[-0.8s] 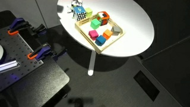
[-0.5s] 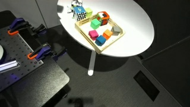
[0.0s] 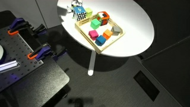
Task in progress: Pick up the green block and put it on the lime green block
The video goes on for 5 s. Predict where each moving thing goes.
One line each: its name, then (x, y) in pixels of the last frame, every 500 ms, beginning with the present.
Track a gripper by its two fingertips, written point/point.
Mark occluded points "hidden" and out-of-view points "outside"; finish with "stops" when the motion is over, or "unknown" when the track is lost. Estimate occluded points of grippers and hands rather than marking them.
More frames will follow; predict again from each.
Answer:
gripper: outside outside outside outside (95, 0)/outside (95, 1)/outside (97, 8)/outside (101, 14)/(92, 6) (103, 17)/(94, 10) (103, 20)/(95, 14) (102, 23)/(94, 17)

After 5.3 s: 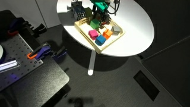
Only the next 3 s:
green block: (95, 24) (95, 23) (96, 17) (96, 9) (94, 8) (90, 8) (87, 7)
gripper: (101, 24)/(95, 19) (100, 23)/(96, 19) (101, 17)/(97, 13) (102, 9)/(97, 5) (99, 5)/(94, 1) (95, 4)/(90, 1) (91, 7)/(86, 3)

